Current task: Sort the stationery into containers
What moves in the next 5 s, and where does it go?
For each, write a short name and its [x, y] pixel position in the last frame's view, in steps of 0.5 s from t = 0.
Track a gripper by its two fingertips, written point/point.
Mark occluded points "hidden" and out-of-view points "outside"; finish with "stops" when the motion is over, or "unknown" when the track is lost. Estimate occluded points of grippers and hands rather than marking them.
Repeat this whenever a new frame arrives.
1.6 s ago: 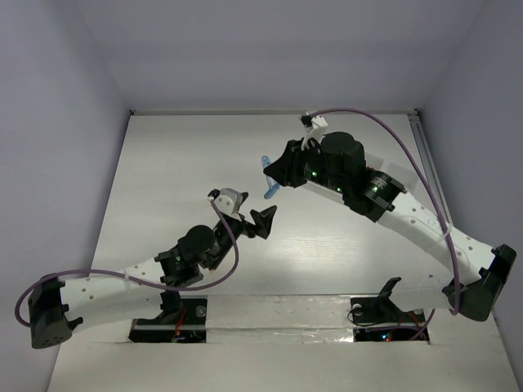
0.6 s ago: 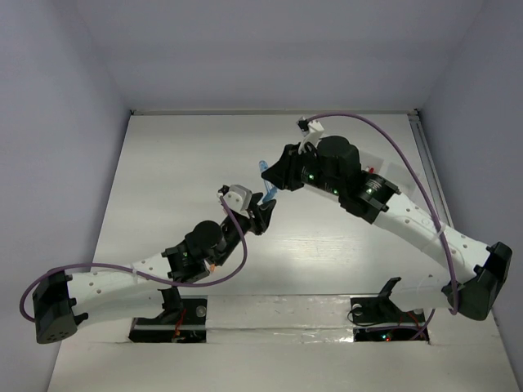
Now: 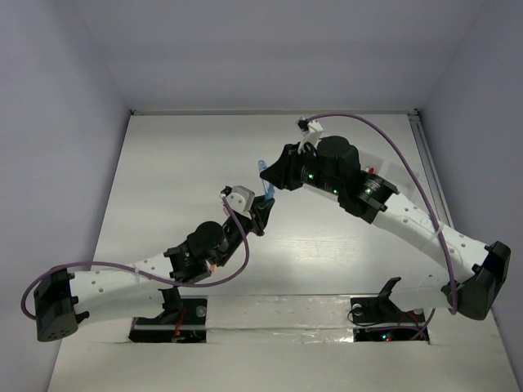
blue highlighter: [266, 181] [264, 182] [263, 182] [260, 188] [263, 192] [264, 197] [267, 199] [268, 196] [272, 190] [334, 162] [397, 186]
robot's left gripper: [268, 195]/[272, 197] [267, 197]/[271, 198] [264, 194]/[267, 194] [258, 191]/[262, 192] [263, 199]/[267, 200] [264, 202]/[267, 203] [265, 204]/[269, 205] [265, 200]/[269, 201] [265, 195]/[279, 200] [246, 196]/[272, 208] [226, 208]/[250, 220]
robot's right gripper: [261, 173]/[265, 172] [262, 173]/[267, 172] [259, 176]/[263, 175] [256, 185]/[260, 183] [257, 182]/[279, 178] [258, 181]/[275, 178] [260, 186]/[266, 185] [261, 183]/[266, 183] [267, 171]/[272, 171] [335, 149]/[341, 151] [407, 173]/[412, 177]

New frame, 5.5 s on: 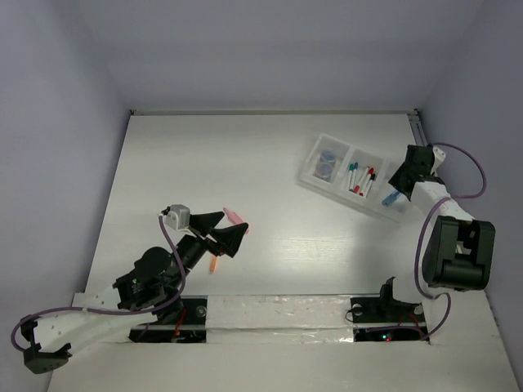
pink highlighter: [236, 220] [236, 220] [236, 220] [236, 220] [235, 220] [235, 219] [234, 206] [248, 188] [258, 194] [265, 199] [264, 201]
robot's left gripper: [223, 212]/[247, 223] [220, 209]/[244, 218] [189, 202]/[212, 200] [181, 208]/[204, 203] [181, 207]/[205, 203] [183, 207]/[206, 203] [194, 211]/[216, 207] [214, 215]/[235, 213] [221, 194]/[236, 191] [242, 186]/[264, 183] [251, 185]/[272, 183]
robot's right gripper: [400, 183]/[409, 189] [357, 163]/[357, 163] [244, 223]/[258, 216] [234, 224]/[249, 214] [242, 231]/[254, 223] [244, 229]/[248, 226] [244, 226]/[249, 223] [261, 196]/[265, 194] [271, 211]/[275, 209] stops

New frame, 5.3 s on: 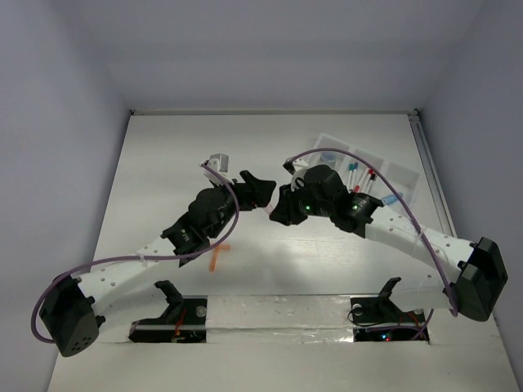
pink highlighter: [263, 203] [265, 200] [268, 194] [268, 193] [265, 194] [265, 198] [267, 203] [273, 210] [274, 213] [275, 215] [275, 218]
robot's left gripper: [252, 183]/[273, 181] [262, 183]/[280, 185] [233, 183]/[252, 185] [236, 204]/[253, 208] [253, 202]/[271, 211] [255, 200]/[266, 205] [262, 205]/[266, 207] [271, 220]/[274, 223] [272, 226]/[275, 228] [270, 224]/[274, 226] [275, 223]/[279, 226]
robot's right gripper: [270, 217]/[274, 215] [270, 221]/[274, 219] [276, 216]/[280, 214] [277, 203]/[280, 201] [277, 210]/[280, 209] [277, 218]/[280, 217] [280, 219]/[283, 218] [288, 194]/[292, 193] [281, 191]/[285, 190] [284, 197]/[288, 195] [281, 206]/[285, 204]

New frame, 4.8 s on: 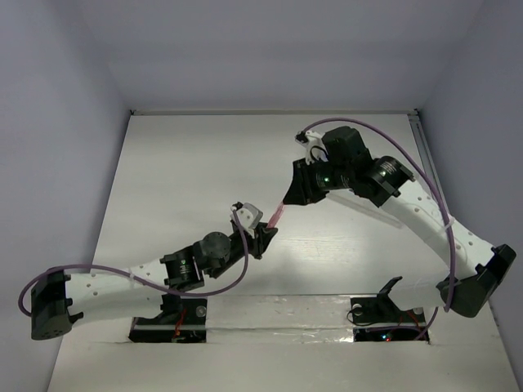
pink highlighter: [275, 216] [273, 221] [268, 224] [289, 209] [367, 173] [399, 190] [400, 199] stops
orange highlighter: hidden hidden hidden hidden [215, 256] [215, 256] [215, 256] [215, 256] [216, 255] [226, 242] [238, 225]
robot's left gripper: [273, 224]/[276, 227] [273, 225]/[276, 227] [261, 233]/[265, 235] [258, 202]/[284, 218] [237, 208]/[263, 224] [234, 211]/[260, 227] [228, 211]/[255, 224] [200, 197]/[224, 201] [182, 199]/[204, 199] [185, 198]/[207, 198] [207, 202]/[222, 202]
robot's right gripper: [285, 200]/[288, 199] [278, 208]/[281, 206] [265, 222]/[268, 220] [287, 194]/[291, 193] [395, 162]/[400, 164] [400, 183]/[406, 185] [369, 169]/[374, 171] [249, 245]/[259, 237] [227, 249]/[237, 234] [224, 249]/[224, 248] [254, 211]/[255, 210]

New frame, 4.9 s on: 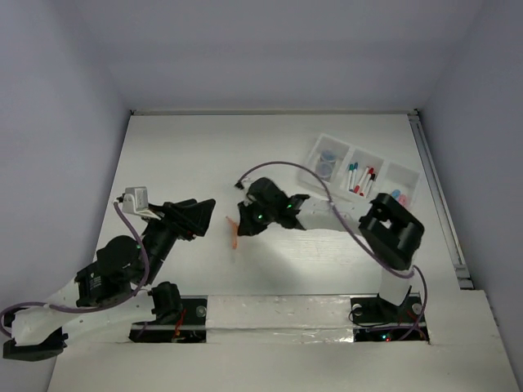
orange highlighter: [234, 232] [248, 207] [261, 186] [260, 195] [258, 202] [259, 196] [259, 192] [256, 194] [252, 196] stops
robot's left gripper: [197, 199]/[214, 199] [249, 224]/[260, 227] [247, 198]/[258, 199] [254, 186]/[265, 187] [246, 163]/[257, 163] [230, 171]/[243, 170] [245, 212]/[250, 211] [248, 204]/[250, 204] [252, 204]/[253, 204] [251, 203]/[251, 203] [249, 202]/[249, 202]
robot's right gripper: [240, 231]/[241, 230] [262, 186]/[263, 186] [266, 193]/[267, 193] [266, 206]/[266, 206] [258, 217]/[259, 217] [259, 208]/[260, 208] [258, 201]/[259, 201] [255, 205]/[255, 205] [252, 209]/[253, 209] [251, 209]/[251, 209] [252, 224]/[253, 223]

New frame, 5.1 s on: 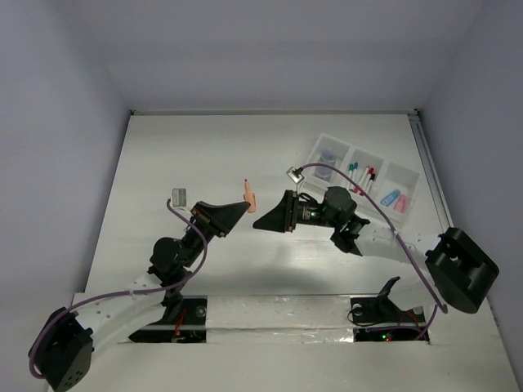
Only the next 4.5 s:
orange highlighter: [249, 198] [254, 204] [258, 211] [257, 211] [256, 208] [256, 209] [256, 209] [257, 206] [257, 204] [252, 196]
robot's left gripper: [248, 201]/[248, 202] [249, 207]/[249, 208] [256, 214]/[257, 215] [253, 218]/[253, 219] [255, 220]/[255, 221] [255, 222]/[255, 223] [255, 223]/[255, 224] [255, 217]/[255, 219] [256, 215]/[257, 217] [250, 199]/[251, 202]
robot's right gripper: [253, 224]/[253, 223] [257, 221]/[259, 221] [253, 225]/[254, 225] [251, 208]/[254, 207] [250, 204]/[254, 203] [251, 197]/[256, 196] [252, 194]/[257, 193] [250, 194]/[253, 193] [251, 188]/[254, 185] [253, 184]/[259, 179]

